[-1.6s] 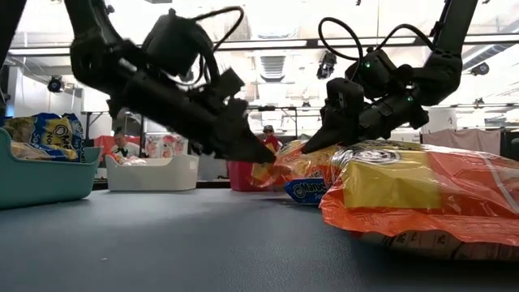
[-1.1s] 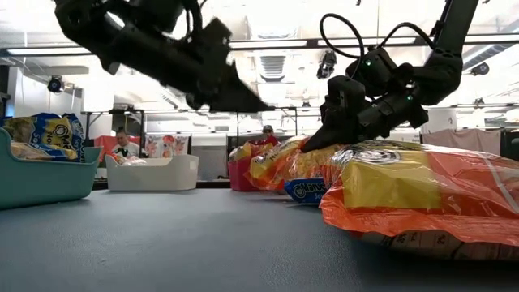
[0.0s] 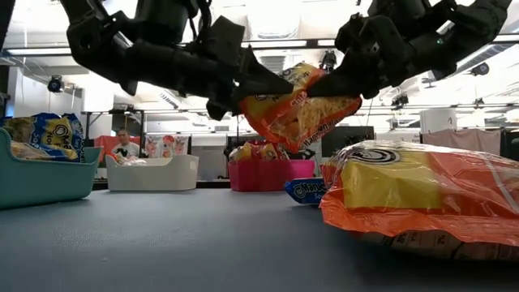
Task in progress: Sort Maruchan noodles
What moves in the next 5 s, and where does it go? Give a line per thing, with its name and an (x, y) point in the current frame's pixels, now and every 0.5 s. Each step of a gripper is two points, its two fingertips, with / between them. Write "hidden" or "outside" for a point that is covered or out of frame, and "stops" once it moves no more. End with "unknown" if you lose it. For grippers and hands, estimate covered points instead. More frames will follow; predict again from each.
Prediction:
orange Maruchan noodle packet: (298, 106) (296, 106) (294, 105) (292, 105) (217, 90) (170, 117) (164, 137) (166, 149) (171, 156) (175, 158) (179, 158)
robot's left gripper: (281, 100)/(290, 87) (294, 101)/(300, 95) (295, 99)/(299, 94) (285, 99)/(288, 95) (213, 80)/(218, 80) (164, 114)/(171, 116) (166, 134)/(173, 137) (171, 149)/(179, 151) (174, 153)/(183, 156) (178, 150)/(191, 156) (193, 129)/(206, 134)
robot's right gripper: (306, 93)/(304, 97) (308, 94)/(306, 100) (309, 88)/(305, 101) (317, 53)/(312, 80) (328, 47)/(322, 75) (328, 49)/(322, 76) (328, 49)/(322, 76) (328, 50)/(322, 78) stops

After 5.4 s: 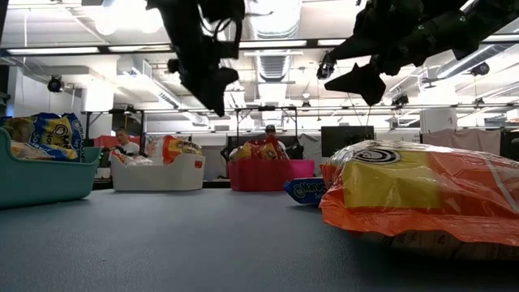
orange Maruchan noodle packet: (182, 158) (182, 158) (182, 158) (182, 158) (182, 158) (182, 158) (182, 158) (180, 159) hidden (161, 166) (161, 166)
blue Maruchan soy sauce noodle packet: (331, 191) (331, 191) (331, 191) (319, 191) (304, 191) (298, 191) (298, 191) (298, 190) (301, 165) (303, 158) (301, 159)
robot's left gripper: (210, 109)/(220, 115) (204, 104)/(202, 110) (224, 71)/(224, 71) (223, 71)/(223, 71) (225, 68)/(225, 68) (238, 95)/(238, 95) (271, 136)/(272, 137) (276, 177)/(276, 179) (262, 200)/(263, 203) (254, 208)/(254, 211) (256, 206)/(256, 209)
robot's right gripper: (327, 58)/(324, 85) (331, 69)/(330, 91) (326, 94)/(328, 108) (348, 157)/(350, 161) (288, 168)/(288, 168) (289, 127)/(289, 127) (368, 151)/(368, 151) (387, 155)/(390, 158) (377, 150)/(397, 172) (340, 116)/(358, 155) (322, 113)/(340, 151)

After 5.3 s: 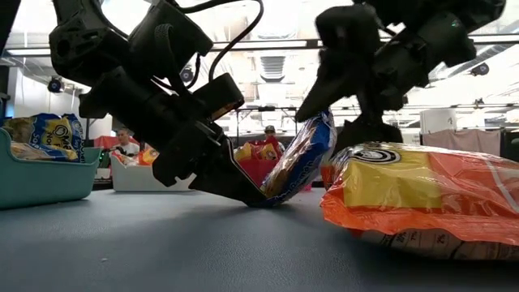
blue Maruchan soy sauce noodle packet: (299, 160) (307, 168) (305, 164) (310, 161) (317, 160) (320, 158) (322, 157) (325, 157) (327, 155) (308, 124) (276, 75)
robot's left gripper: (257, 204)/(258, 207) (260, 201)/(260, 204) (251, 196)/(250, 201) (239, 126)/(236, 127) (216, 95)/(214, 85) (261, 125)/(264, 111) (280, 142)/(284, 128) (286, 137)/(288, 129) (287, 132)/(287, 130) (284, 101)/(284, 101) (267, 24)/(267, 24)
robot's right gripper: (297, 124)/(315, 159) (306, 154)/(318, 168) (307, 146)/(315, 158) (312, 115)/(316, 125) (316, 121)/(318, 129) (324, 111)/(324, 121) (329, 106)/(326, 116) (329, 105)/(327, 115) (325, 98)/(324, 109) (337, 31)/(333, 53) (330, 26)/(330, 42)

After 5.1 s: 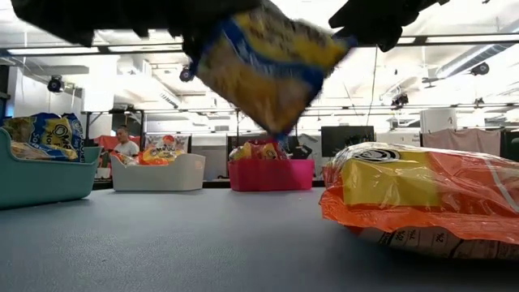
blue Maruchan soy sauce noodle packet: (269, 65) (158, 56) (78, 58) (46, 79) (47, 114) (57, 153) (67, 192) (99, 197) (138, 193) (161, 191) (181, 191)
robot's left gripper: (259, 2)/(259, 2) outside (77, 9)/(77, 9) (27, 28)/(27, 28) (39, 22)/(39, 22) (76, 47)/(76, 47) (69, 164)/(69, 164) (187, 171)/(187, 171) (153, 141)/(153, 141) (104, 166)/(104, 166) (148, 180)/(148, 180)
robot's right gripper: (330, 26)/(330, 42) (330, 27)/(330, 43) (330, 27)/(330, 43) (330, 27)/(330, 43) (332, 31)/(331, 46) (336, 43)/(336, 59) (337, 48)/(338, 63) (337, 47)/(338, 63) (333, 49)/(339, 72) (314, 106)/(323, 122) (308, 109)/(318, 125)

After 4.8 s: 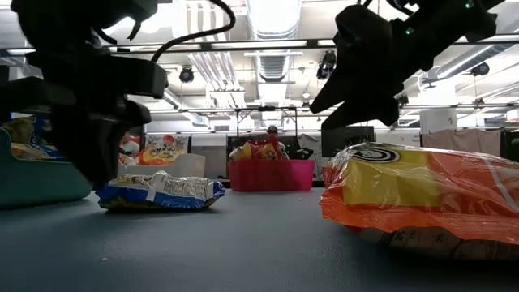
blue Maruchan soy sauce noodle packet: (161, 191) (211, 190) (211, 190) (211, 189) (211, 188) (208, 178) (208, 178) (209, 175) (206, 173) (203, 170) (173, 110)
robot's left gripper: (109, 190)/(109, 190) (181, 161)/(181, 161) (170, 183)/(170, 183) (156, 199)/(156, 199) (156, 202)/(156, 202) (157, 201)/(157, 201) (160, 197)/(160, 197) (159, 140)/(159, 140) (165, 67)/(165, 67) (167, 61)/(167, 61) (153, 32)/(153, 32)
robot's right gripper: (312, 112)/(322, 127) (294, 113)/(305, 132) (260, 133)/(276, 163) (225, 156)/(246, 187) (206, 170)/(229, 198) (184, 157)/(202, 187) (189, 165)/(200, 184) (190, 158)/(199, 174) (190, 155)/(200, 170) (193, 154)/(196, 159) (161, 88)/(164, 92)

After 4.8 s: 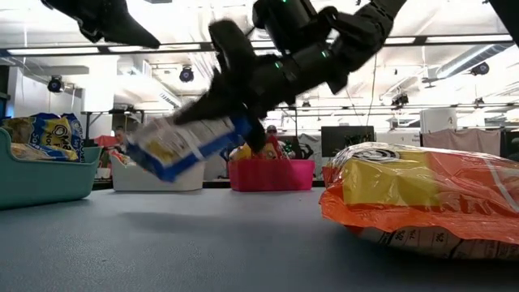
blue Maruchan soy sauce noodle packet: (187, 143) (152, 62) (105, 62) (70, 61) (34, 61) (26, 77) (23, 92) (13, 94) (14, 102) stops
robot's left gripper: (159, 46)/(159, 46) (145, 21)/(145, 21) (131, 6)/(131, 6) (126, 4)/(126, 4) (127, 4)/(127, 4) (129, 5)/(129, 5) (129, 6)/(129, 6) (129, 1)/(129, 1) (127, 21)/(127, 21) (6, 16)/(6, 16) outside
robot's right gripper: (178, 122)/(182, 127) (146, 48)/(150, 52) (103, 50)/(108, 51) (49, 53)/(56, 52) (49, 57)/(55, 55) (44, 85)/(50, 83) (40, 94)/(49, 89) (29, 105)/(43, 98) (36, 115)/(50, 107) stops

